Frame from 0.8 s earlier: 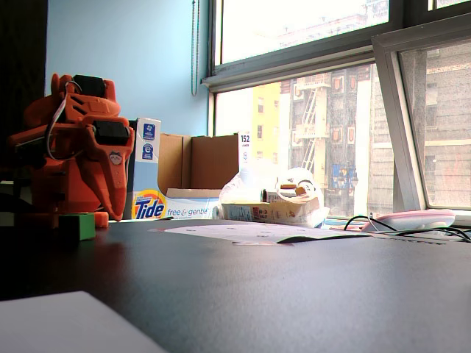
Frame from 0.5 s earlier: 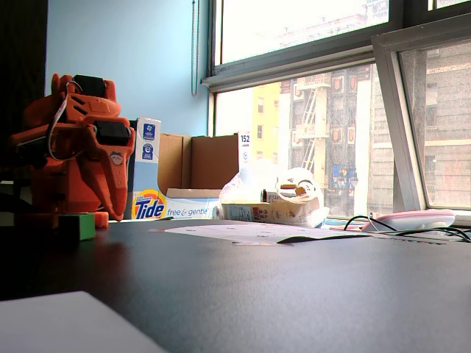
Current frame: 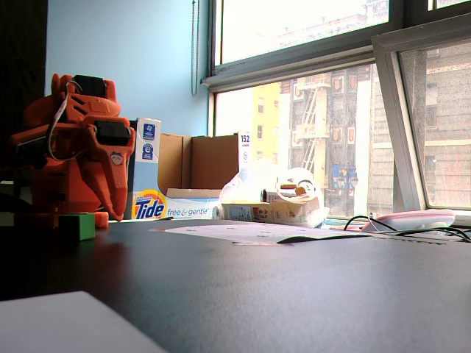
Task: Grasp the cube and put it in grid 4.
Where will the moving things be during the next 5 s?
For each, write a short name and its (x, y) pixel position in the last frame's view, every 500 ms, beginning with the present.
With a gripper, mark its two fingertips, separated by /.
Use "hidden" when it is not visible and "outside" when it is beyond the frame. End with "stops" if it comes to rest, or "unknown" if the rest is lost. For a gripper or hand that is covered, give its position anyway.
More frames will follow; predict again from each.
green cube: (77, 227) (77, 227) (77, 227) (77, 227) (77, 227) (77, 226) (77, 225) (77, 225) (168, 161) (246, 119) (267, 160)
orange robot gripper: (118, 220)/(120, 219) (118, 220)/(120, 219) (106, 217)/(103, 210) (90, 213)/(82, 198) (75, 210)/(62, 186) (73, 215)/(64, 198) (75, 223)/(71, 216) (77, 229)/(77, 229) (161, 167)/(177, 165) (233, 127)/(261, 122) (255, 167)/(280, 165)

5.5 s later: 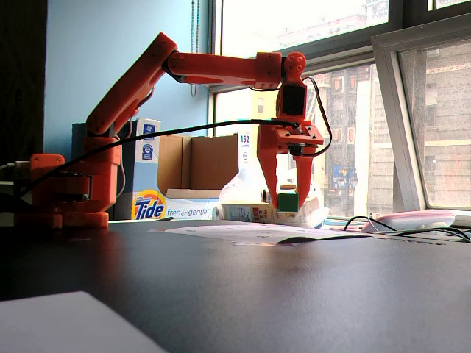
green cube: (288, 202) (288, 209) (289, 215) (289, 221) stops
orange robot gripper: (277, 208)/(299, 209) (276, 180)/(304, 177) (275, 151)/(310, 144) (260, 107)/(292, 98) (196, 36)/(200, 29) (171, 110)/(174, 104) (149, 193)/(151, 188) (139, 218)/(141, 213) stops

